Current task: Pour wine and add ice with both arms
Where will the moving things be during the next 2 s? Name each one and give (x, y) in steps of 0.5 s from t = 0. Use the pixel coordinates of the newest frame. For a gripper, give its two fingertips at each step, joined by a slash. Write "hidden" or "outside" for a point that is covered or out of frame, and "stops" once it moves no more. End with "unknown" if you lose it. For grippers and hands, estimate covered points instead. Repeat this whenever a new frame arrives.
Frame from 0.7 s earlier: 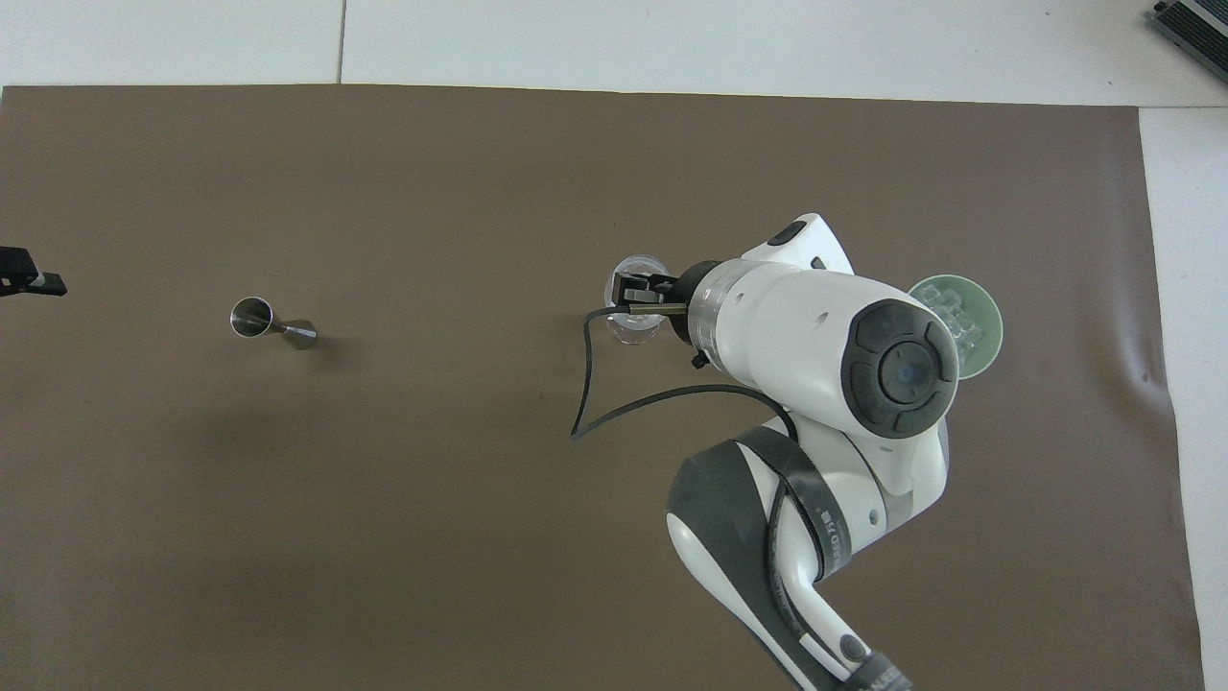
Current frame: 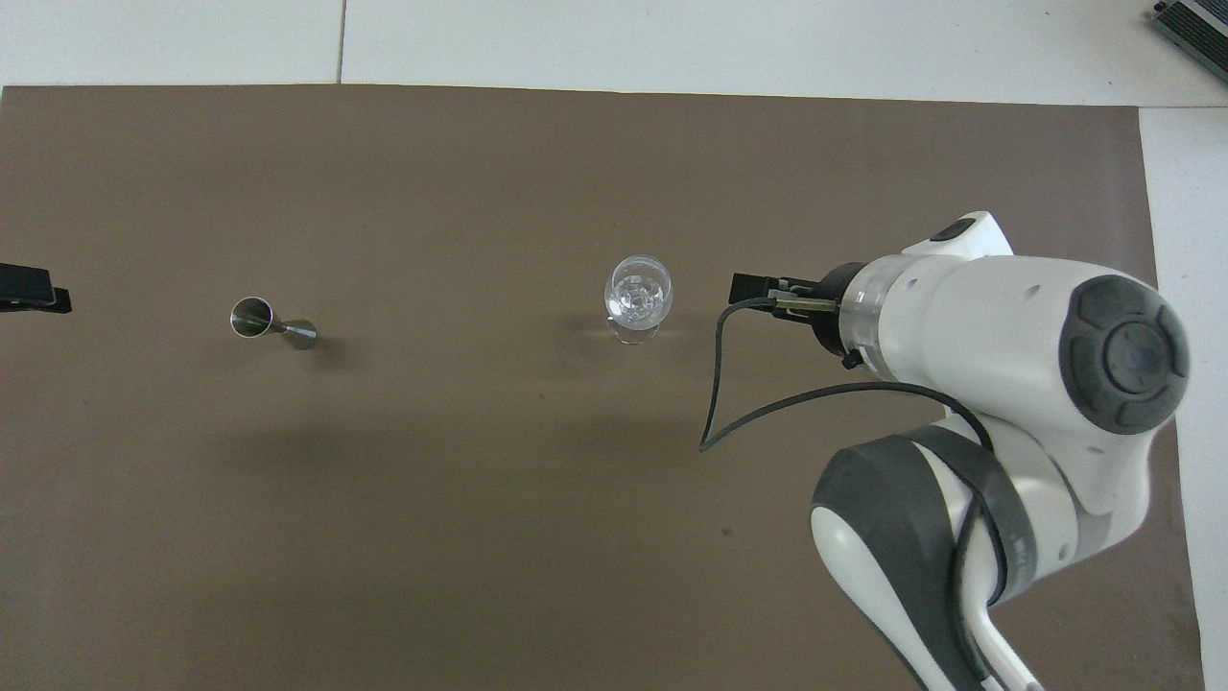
robot's left gripper: (63, 301)/outside (146, 308)/(49, 316) (108, 303)/(4, 310) (81, 339)/outside (106, 343)/outside
robot's right gripper: (846, 302)/(765, 287) (973, 300)/(882, 286) (1072, 290)/(965, 283) (1087, 298)/(980, 297) (1080, 313)/(976, 317)

